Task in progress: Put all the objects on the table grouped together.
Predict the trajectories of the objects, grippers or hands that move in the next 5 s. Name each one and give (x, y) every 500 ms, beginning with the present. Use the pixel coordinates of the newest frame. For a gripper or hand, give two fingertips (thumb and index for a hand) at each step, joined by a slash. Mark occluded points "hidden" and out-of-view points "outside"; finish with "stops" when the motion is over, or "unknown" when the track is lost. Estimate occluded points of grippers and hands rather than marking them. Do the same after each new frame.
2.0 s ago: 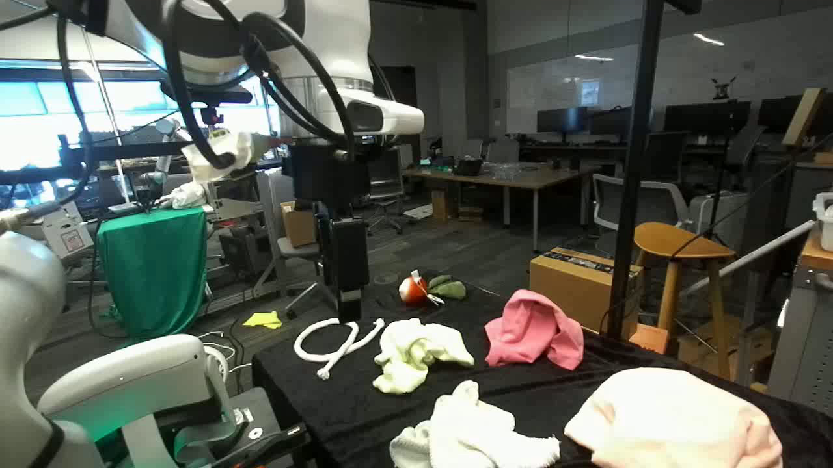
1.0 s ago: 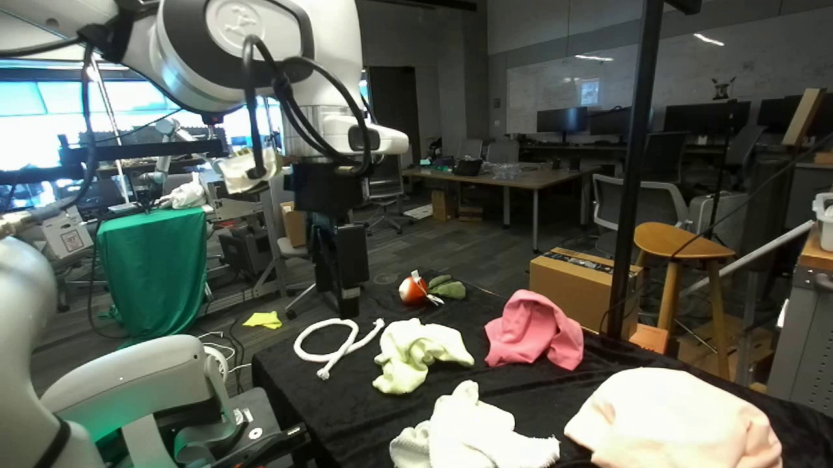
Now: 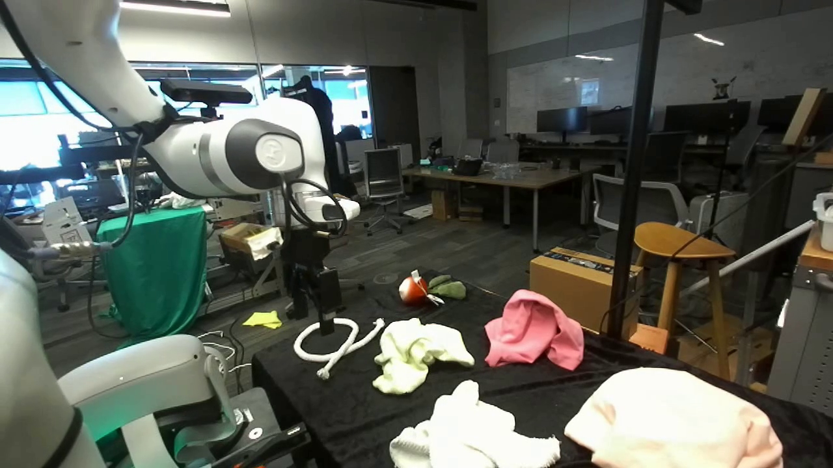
gripper: (330, 331)/(305, 318) (324, 341)/(300, 326) (327, 339)/(307, 319) (329, 347)/(309, 323) (337, 364)/(310, 340) (347, 366)/(320, 339) (354, 372)/(326, 342) (352, 377)/(327, 345) (353, 374)/(331, 341) (352, 370)/(333, 335) (348, 368)/(330, 333)

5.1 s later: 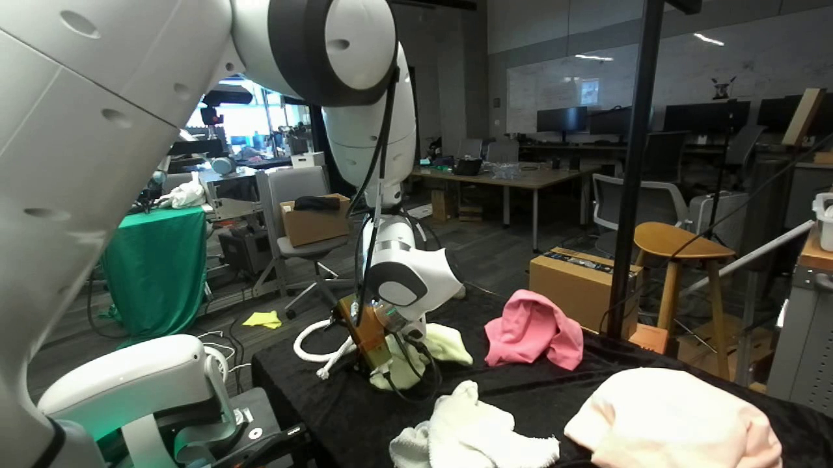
white rope: (333, 344) (331, 343) (329, 342) (328, 341) (326, 340) (325, 340) (324, 339) (323, 338) (326, 338) (342, 336) (364, 323)
gripper: (346, 367)/(327, 332) (333, 363)/(315, 329) (327, 356)/(309, 322) (327, 354)/(312, 319) (321, 350)/(310, 314) (317, 345)/(308, 309) (312, 345)/(307, 319) (310, 335)/(309, 330) (321, 338)/(320, 334) (354, 325)/(353, 321) (370, 295)/(368, 291)

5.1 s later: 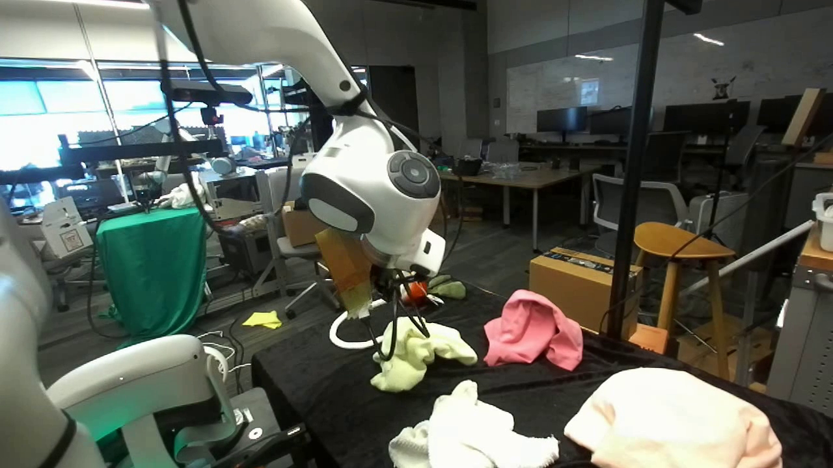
white rope: (367, 321) (408, 290) (449, 259) (462, 280) (475, 300) (454, 320) (433, 339) (418, 355) (424, 357) (425, 360) (426, 364)
gripper: (372, 291)/(370, 287) (397, 257)/(394, 253) (447, 212)/(444, 207) (491, 204)/(488, 199) (489, 253)/(487, 248) (432, 314)/(430, 310) (371, 334)/(369, 331) (367, 360)/(364, 357) (382, 360)/(380, 357) (384, 353)/(372, 339) (399, 353)/(378, 326)

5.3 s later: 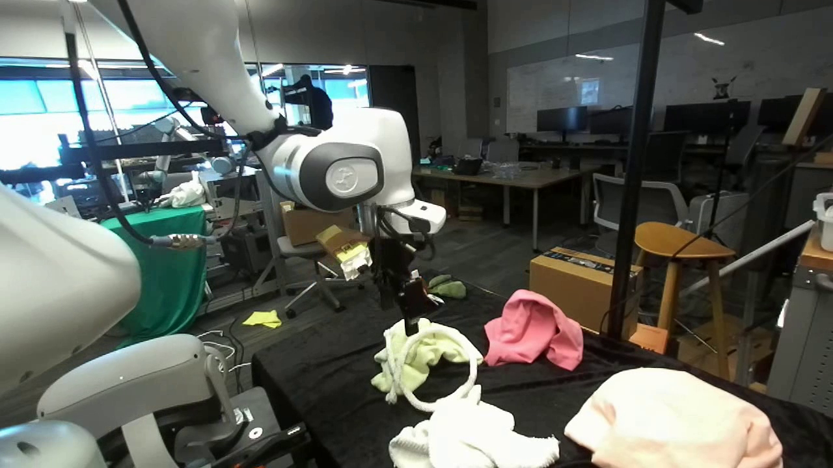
human hand on the left: outside outside (67, 350)/(62, 361) (92, 339)/(85, 351) (83, 345)/(77, 357) (96, 333)/(91, 343) outside (109, 320)/(104, 330) stops
human hand on the right: outside outside outside (42, 199)/(70, 202) (81, 198)/(108, 202) (108, 204)/(132, 207) (126, 214)/(147, 216) (134, 226)/(153, 228) (135, 240)/(154, 240) (133, 247)/(152, 246) (122, 256)/(138, 257)
gripper: (411, 333)/(388, 311) (434, 298)/(402, 283) (445, 265)/(411, 254) (444, 248)/(414, 237) (447, 239)/(416, 233) (435, 239)/(405, 234) (415, 252)/(390, 246) (415, 264)/(393, 257) (422, 275)/(402, 268) (426, 288)/(408, 280) (424, 292)/(409, 284)

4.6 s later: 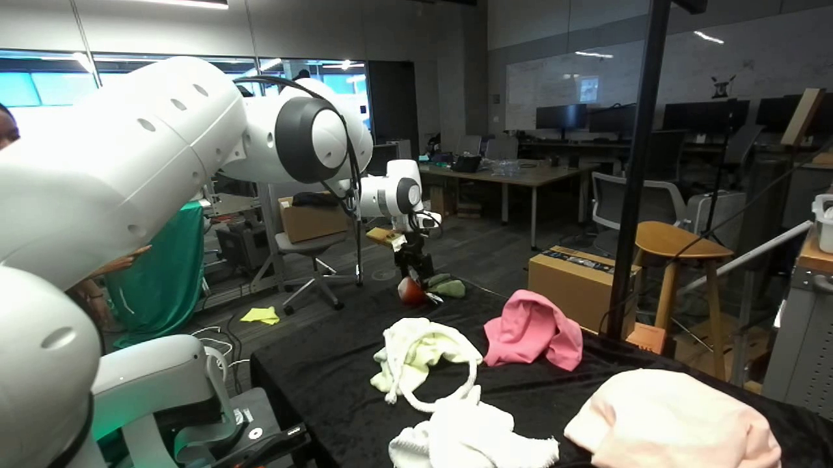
red radish plush with green leaves: (428, 289) (428, 289) (428, 289) (423, 281) (432, 280) (441, 281) (429, 301) (411, 316) (416, 321) (427, 329) (440, 346)
human hand on the left: (111, 317)/(105, 328) (112, 316)/(107, 328) (113, 317)/(108, 329) (121, 320)/(117, 331) (120, 326)/(115, 337) (118, 332)/(113, 342) (116, 338)/(111, 348) stops
human hand on the right: (133, 248)/(151, 247) (119, 258)/(135, 259) outside outside outside outside outside outside outside outside outside
gripper: (425, 289)/(407, 281) (423, 292)/(410, 285) (416, 289)/(413, 287) (411, 278)/(409, 276) (421, 261)/(418, 259) (430, 270)/(427, 268) (414, 298)/(411, 295) (396, 318)/(393, 315) (403, 324)/(400, 321) (418, 329)/(414, 325) (434, 332)/(417, 315)

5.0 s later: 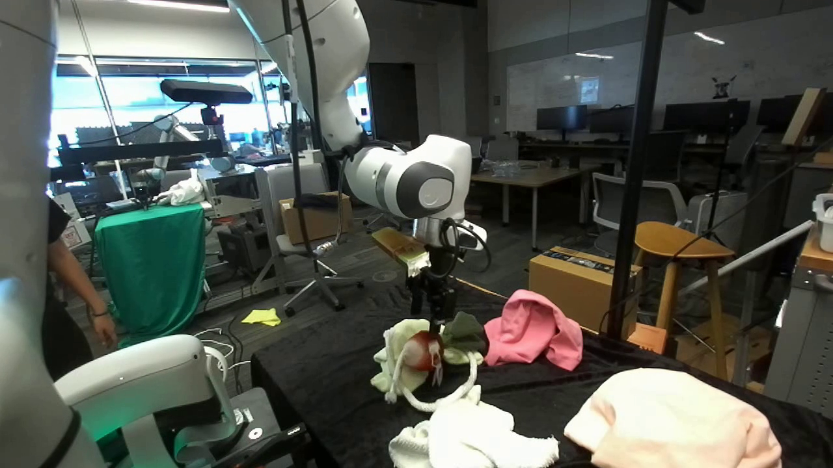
red radish plush with green leaves: (440, 346) (446, 360) (446, 361) (446, 361) (446, 361) hidden hidden hidden hidden hidden (446, 361)
gripper: (434, 332)/(417, 315) (449, 336)/(426, 312) (457, 360)/(439, 330) (448, 389)/(435, 351) (440, 434)/(431, 386) (449, 455)/(440, 399) (442, 458)/(433, 401) outside/(440, 420) outside/(449, 422) (465, 451)/(459, 431) (469, 414)/(465, 407)

